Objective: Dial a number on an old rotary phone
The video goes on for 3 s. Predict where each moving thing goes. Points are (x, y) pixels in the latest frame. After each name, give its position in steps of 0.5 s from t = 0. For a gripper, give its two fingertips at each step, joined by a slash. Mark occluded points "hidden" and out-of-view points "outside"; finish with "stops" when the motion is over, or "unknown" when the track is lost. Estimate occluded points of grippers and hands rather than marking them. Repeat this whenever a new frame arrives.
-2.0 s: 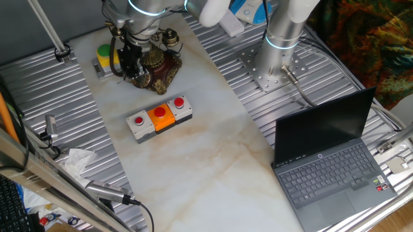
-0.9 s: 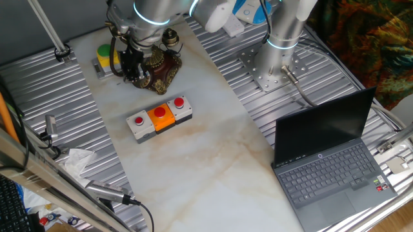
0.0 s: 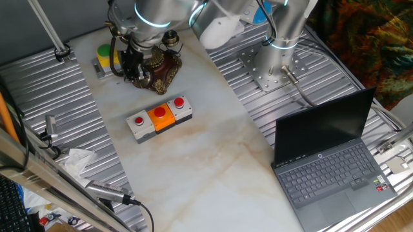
gripper: (126, 80)/(126, 80) (125, 85)/(125, 84) (124, 86)/(124, 85) (124, 89)/(124, 89) stops

